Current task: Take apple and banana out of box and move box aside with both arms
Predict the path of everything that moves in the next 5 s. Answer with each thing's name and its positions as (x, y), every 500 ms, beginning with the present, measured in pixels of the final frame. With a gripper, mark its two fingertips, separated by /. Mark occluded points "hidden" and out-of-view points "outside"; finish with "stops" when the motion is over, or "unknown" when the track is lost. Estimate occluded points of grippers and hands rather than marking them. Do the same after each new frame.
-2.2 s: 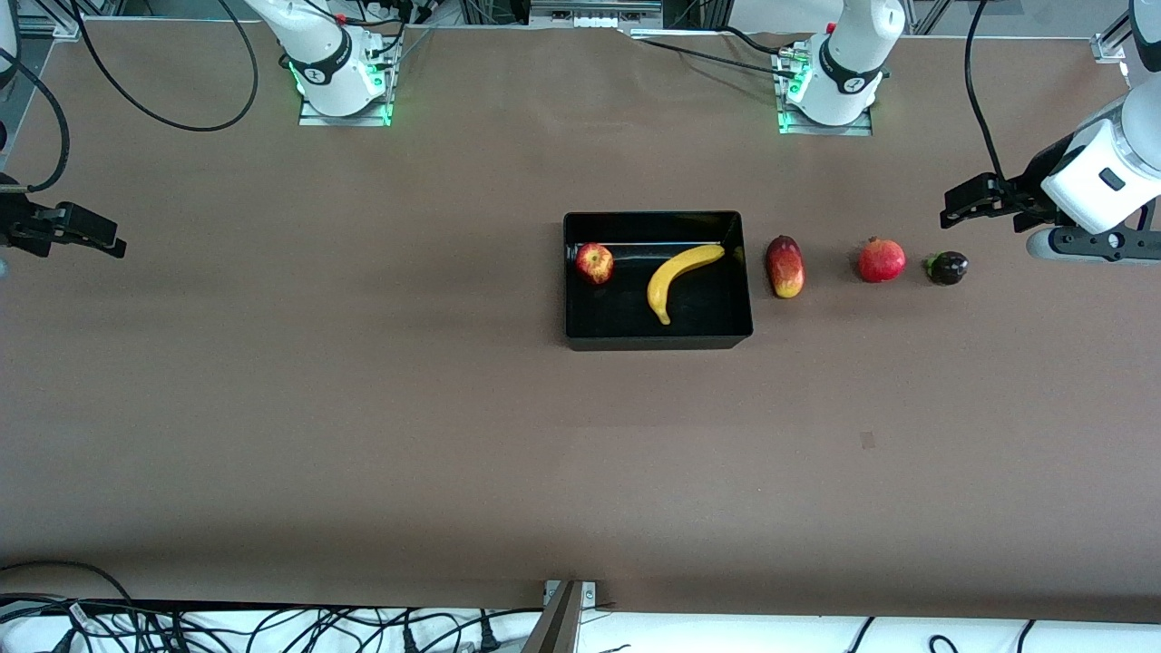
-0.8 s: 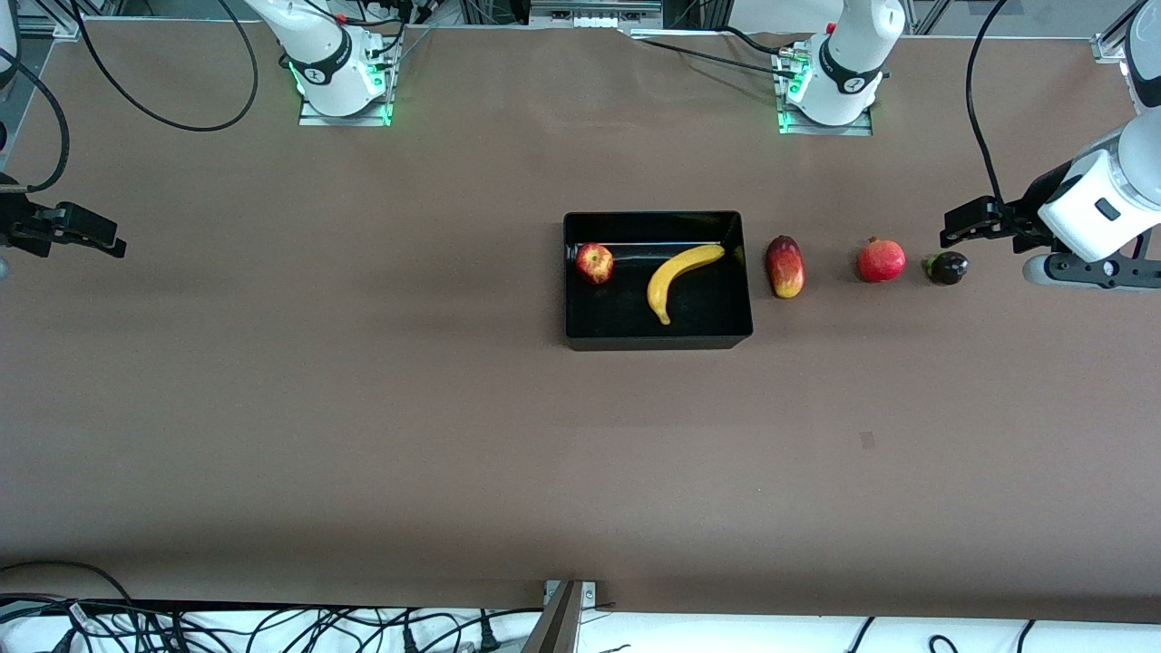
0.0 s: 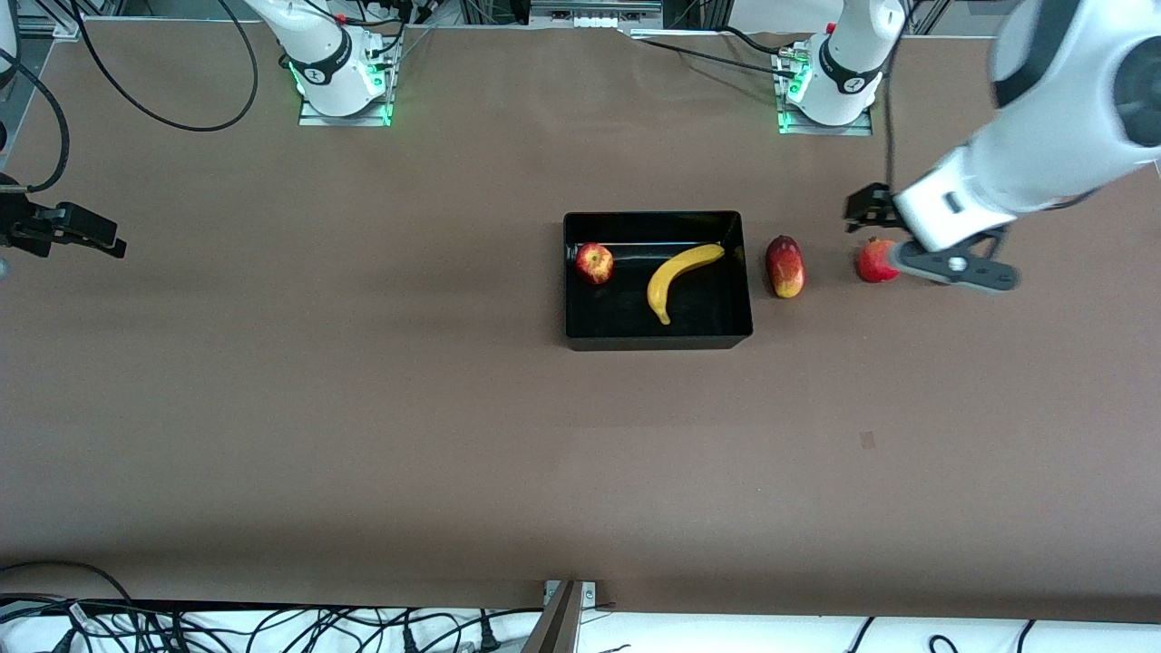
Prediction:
robot's left gripper: (851, 227)/(915, 243) (695, 255)/(751, 266) (613, 276)/(662, 286) (584, 263)/(630, 277) (575, 260)/(619, 273) (576, 257)/(620, 271) (578, 260)/(608, 271) (578, 260)/(609, 272) (598, 261)/(630, 271) (643, 271)/(677, 279) (752, 303)/(784, 320)

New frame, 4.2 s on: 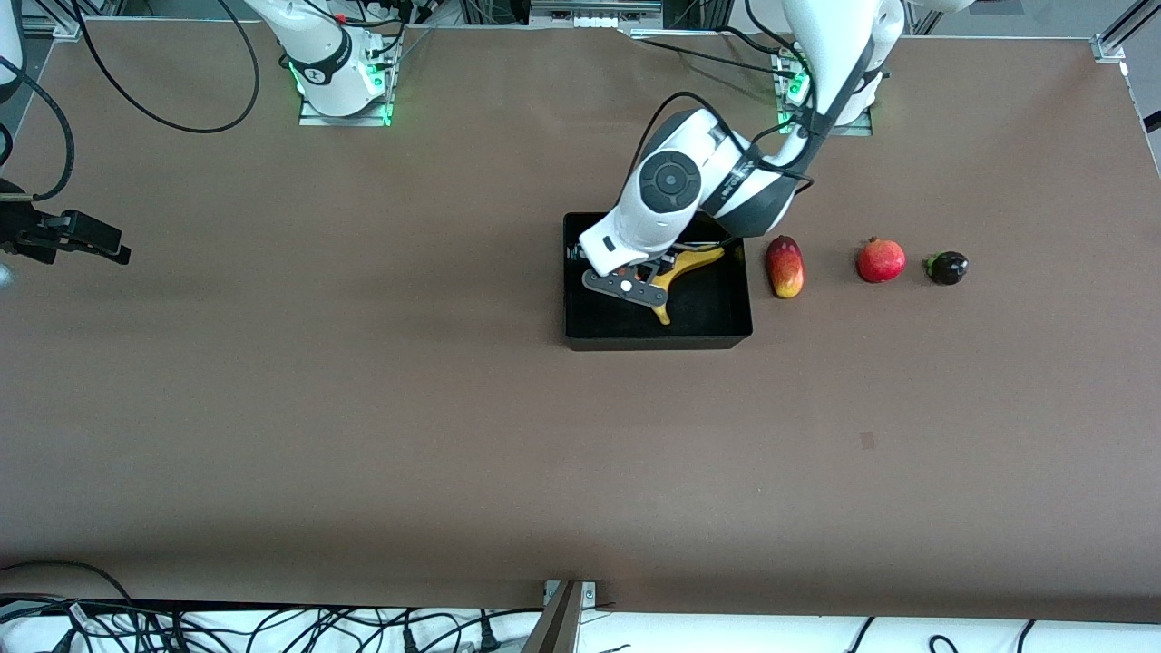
robot's left gripper: (605, 261)/(638, 270) (680, 281)/(714, 291) (787, 309)/(816, 329) (831, 326)/(854, 349) (829, 331)/(850, 354) (824, 313)/(855, 348) (745, 264)/(783, 299) (685, 257)/(722, 289) (665, 265)/(698, 296) (663, 269)/(695, 299) (669, 279)/(687, 296)

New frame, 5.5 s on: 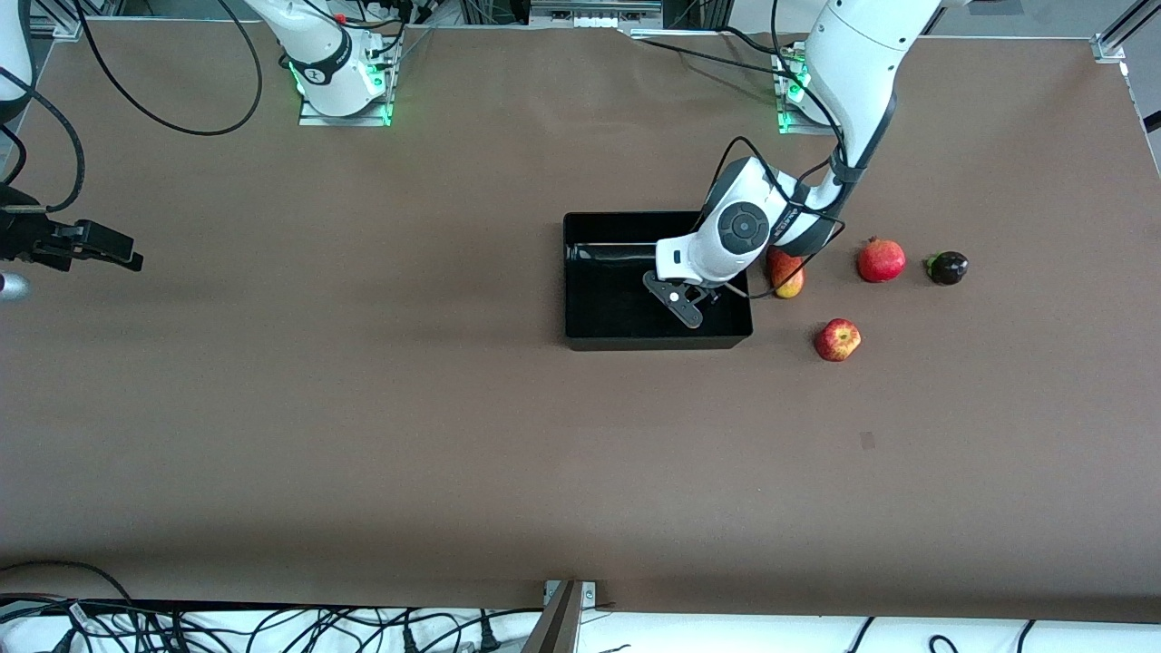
yellow banana: hidden hidden hidden (878, 283) (887, 299) (902, 326) (902, 347) (893, 355) stops
black plastic box: (657, 279) (657, 279) (657, 279) (657, 279) (657, 279) (657, 279) (657, 279) (657, 279) (657, 279) (653, 282) (631, 299)
robot's left gripper: (679, 288)/(679, 288) (690, 284)/(690, 284) (724, 270)/(724, 270) (809, 301)/(809, 301) (876, 326)/(876, 326) (892, 355)/(892, 355) (891, 358)/(899, 370) (901, 343)/(929, 383) (921, 307)/(959, 352) (920, 241)/(980, 272) (943, 218)/(1013, 232)
robot's right gripper: (72, 264)/(137, 264) (74, 264)/(139, 264) (80, 265)/(143, 264) (96, 259)/(159, 256) (100, 236)/(163, 232) (144, 233)/(208, 226) (304, 270)/(362, 260) (465, 285)/(517, 287) (536, 268)/(581, 271) (553, 280)/(570, 280) (540, 294)/(542, 294)

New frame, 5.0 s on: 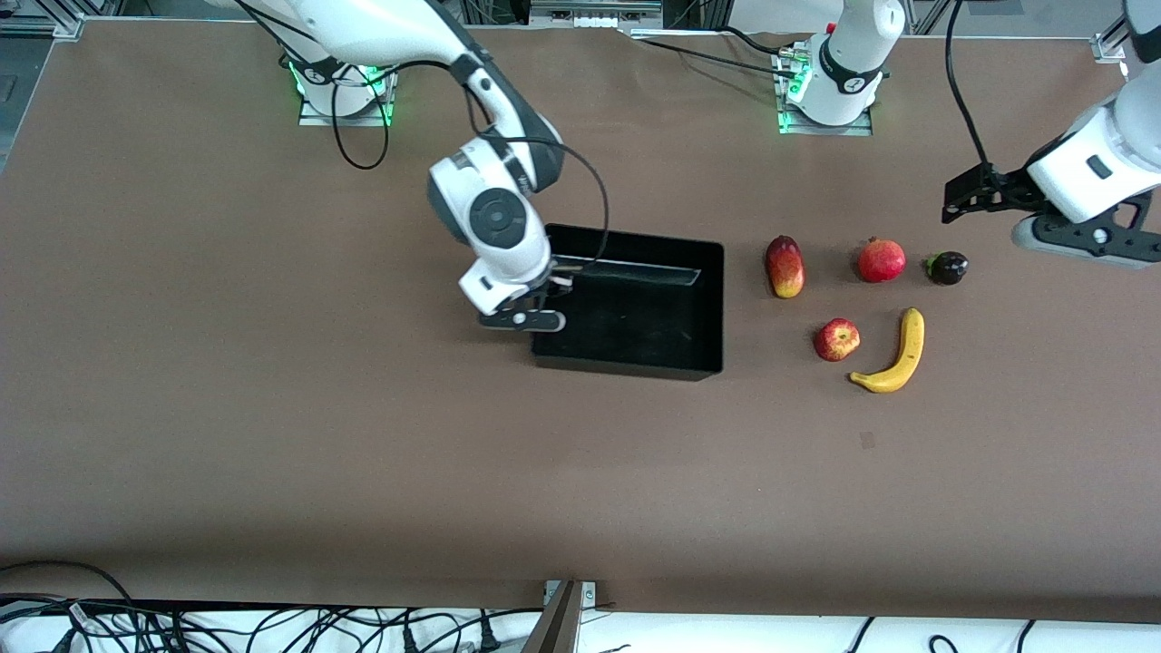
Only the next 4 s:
black plastic box: (628, 301) (424, 294) (330, 294) stops
robot's left gripper: (947, 217)/(1017, 229) (957, 217)/(1029, 225) (975, 225)/(1048, 231) (972, 237)/(1044, 243) stops
robot's right gripper: (532, 295)/(535, 295) (335, 300)/(338, 300) (238, 293)/(241, 293) (233, 304)/(236, 304) (204, 294)/(238, 291) (98, 249)/(161, 235) (40, 256)/(113, 246) (42, 232)/(119, 231) (28, 216)/(105, 220)

